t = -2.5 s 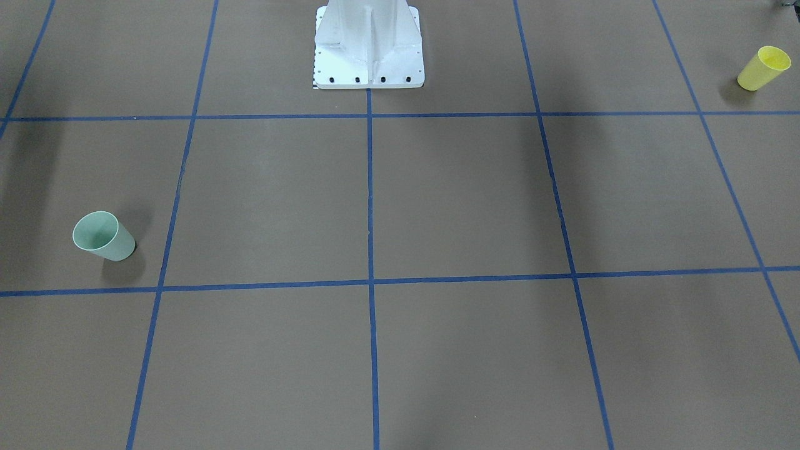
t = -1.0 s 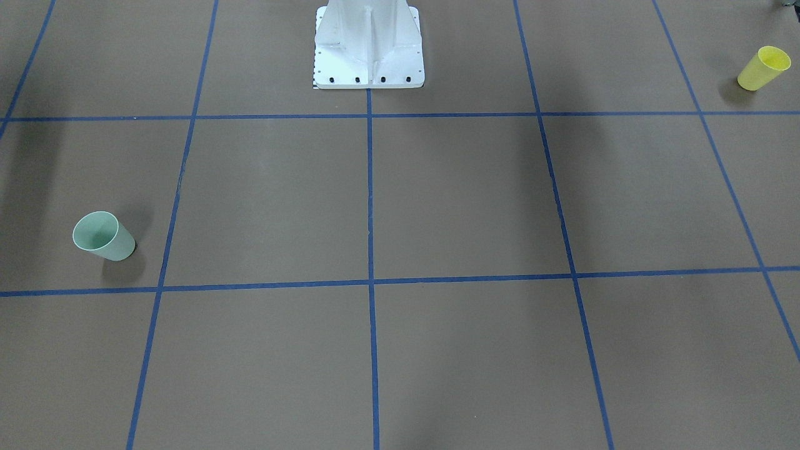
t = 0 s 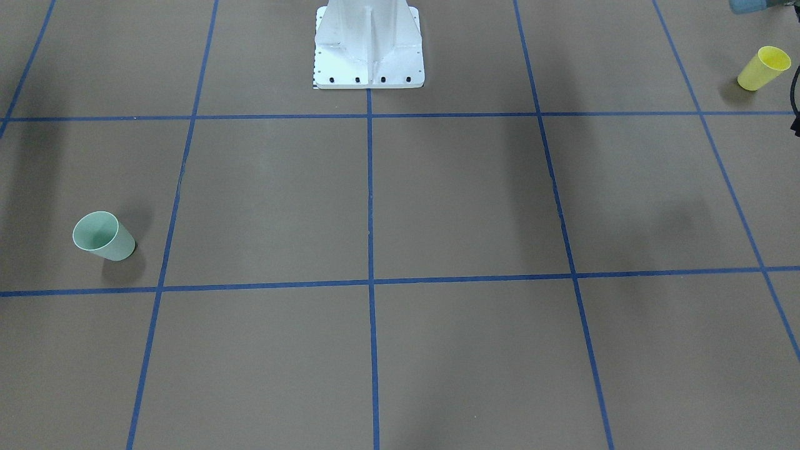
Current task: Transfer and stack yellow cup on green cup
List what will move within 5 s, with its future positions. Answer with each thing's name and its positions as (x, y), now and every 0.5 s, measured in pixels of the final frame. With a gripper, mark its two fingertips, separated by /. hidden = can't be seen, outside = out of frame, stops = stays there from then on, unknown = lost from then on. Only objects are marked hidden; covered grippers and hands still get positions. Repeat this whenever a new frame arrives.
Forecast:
robot's left gripper: outside outside/(783, 118) (785, 63)/(775, 101) (754, 58)/(752, 95) (755, 52)/(761, 87) (748, 54)/(760, 87) (744, 55)/(759, 86) (755, 50)/(773, 80) stops

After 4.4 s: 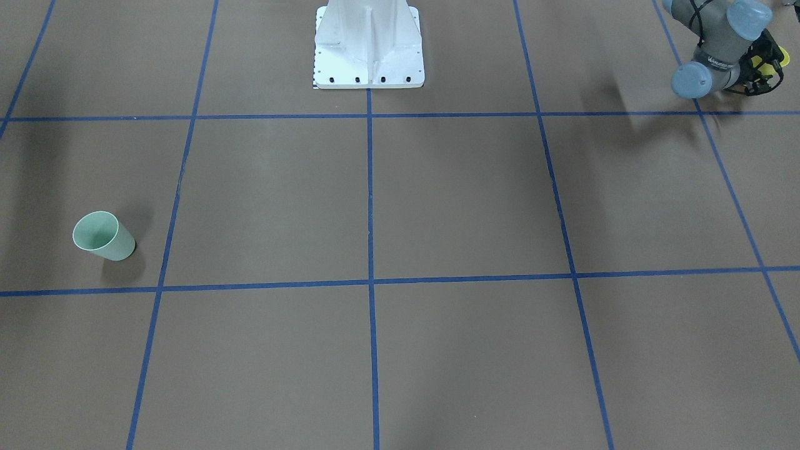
robot's left gripper: (750, 48)/(768, 77) (752, 46)/(770, 75) (757, 45)/(775, 73) (764, 46)/(778, 67) (771, 41)/(783, 64) (792, 39)/outside outside outside outside outside outside/(798, 288)

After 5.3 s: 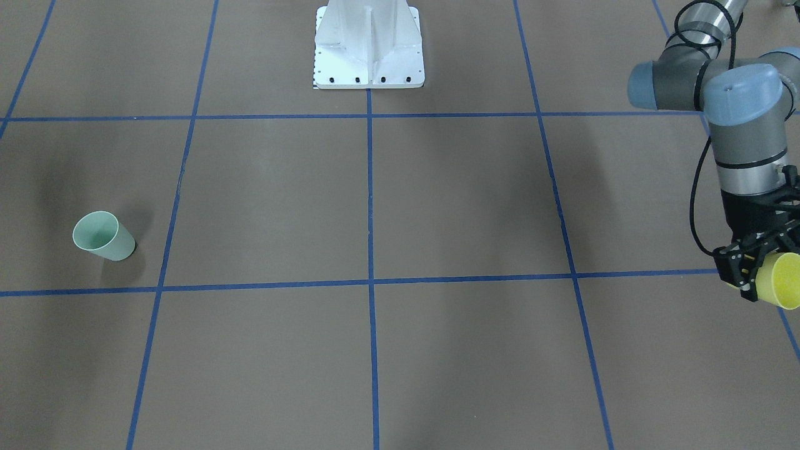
yellow cup: (779, 279) (683, 284) (596, 270) (525, 238) (487, 205) (450, 173) (412, 140) (393, 130) (375, 120) (356, 110) (354, 112)
robot's left gripper: (789, 279)/(754, 299) (693, 293)/(655, 305) (607, 282)/(568, 284) (531, 253)/(494, 239) (469, 211)/(440, 185) (431, 181)/(407, 152) (411, 165)/(390, 134) (383, 144)/(366, 113) (362, 134)/(346, 103) (354, 135)/(338, 104) (352, 137)/(336, 106)
robot's right gripper: outside (40, 251)/outside (121, 256)/(73, 258) (151, 231)/(105, 238) (208, 193)/(163, 208) (278, 153)/(234, 174) (326, 133)/(284, 155) (339, 132)/(301, 151) (345, 129)/(313, 145) (347, 125)/(316, 140) (346, 125)/(318, 138)

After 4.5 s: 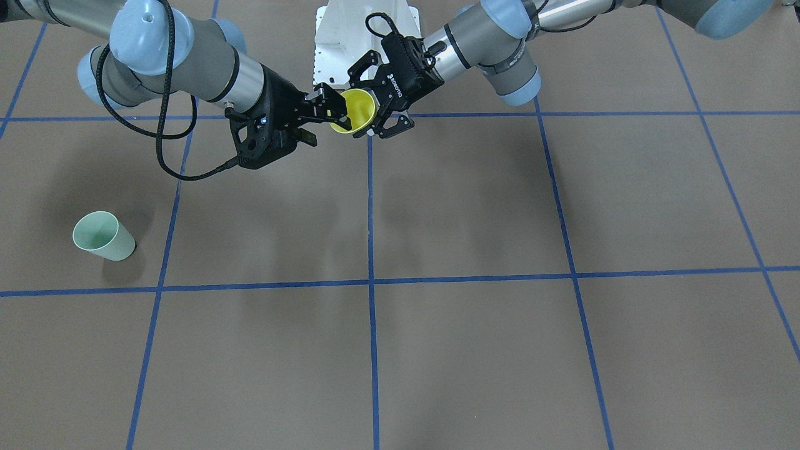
yellow cup: (355, 110) (354, 112) (353, 114) (351, 116) (351, 118) (351, 119) (350, 119) (348, 117) (346, 114) (343, 115) (338, 119)
robot's left gripper: (353, 135)/(338, 104) (352, 138)/(336, 106) (352, 143)/(336, 112) (350, 142)/(334, 111) (351, 143)/(334, 112) (351, 144)/(334, 113) (350, 144)/(333, 114) (349, 143)/(332, 112) (343, 141)/(326, 110) (341, 144)/(317, 101) (341, 146)/(317, 103)
robot's right gripper: (347, 125)/(316, 140) (346, 125)/(318, 138) (344, 125)/(322, 136) (341, 126)/(323, 135) (334, 128)/(323, 133) (334, 128)/(324, 133) (332, 129)/(326, 132) (332, 130)/(326, 133) (329, 130)/(328, 131) stops

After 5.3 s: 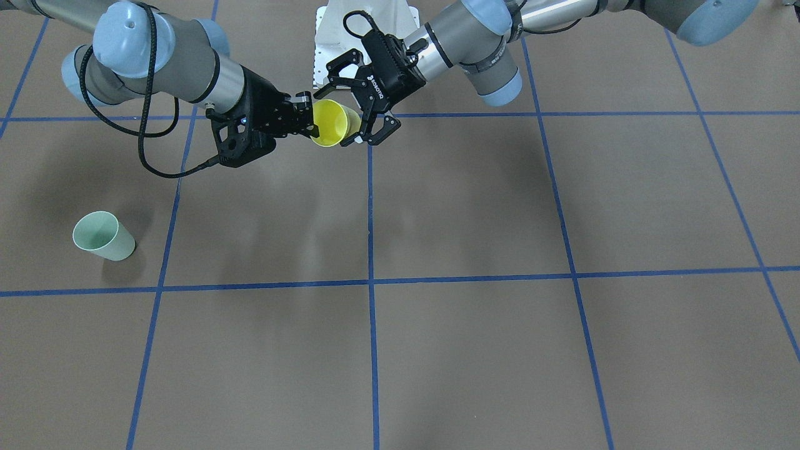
yellow cup: (335, 122) (311, 148) (283, 173) (216, 198) (148, 222) (90, 223) (61, 216) (58, 216) (68, 218) (79, 219) (87, 222)
robot's left gripper: (340, 144)/(317, 100) (341, 143)/(317, 99) (345, 146)/(321, 103) (361, 161)/(335, 119) (401, 195)/(371, 155) (490, 231)/(451, 195) (606, 257)/(559, 227) (648, 263)/(598, 235) (654, 264)/(604, 236) stops
robot's right gripper: (315, 132)/(314, 133) (303, 144)/(302, 145) (261, 183)/(259, 183) (189, 220)/(187, 221) (126, 241)/(124, 242) (52, 231)/(50, 231) (33, 223)/(31, 224) (32, 226)/(30, 226) (52, 224)/(49, 225) (56, 225)/(54, 225) (59, 229)/(57, 229)

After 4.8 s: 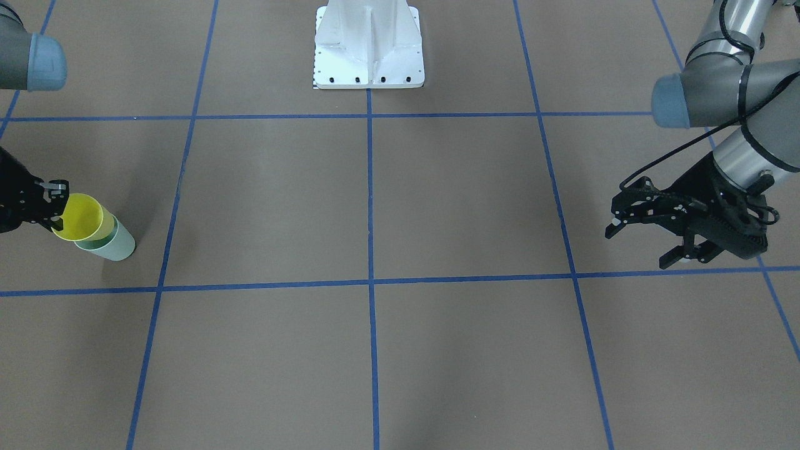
yellow cup: (85, 220) (89, 224) (93, 227) stops
robot's left gripper: (658, 264)/(608, 236) (658, 263)/(608, 235) (659, 264)/(610, 235) (662, 264)/(613, 236) (710, 270)/(656, 243) outside/(778, 239) outside outside outside outside outside
robot's right gripper: (59, 227)/(57, 227) (57, 231)/(55, 231) (58, 233)/(54, 233) (73, 228)/(45, 235) (61, 225)/(1, 237) outside outside outside outside outside outside

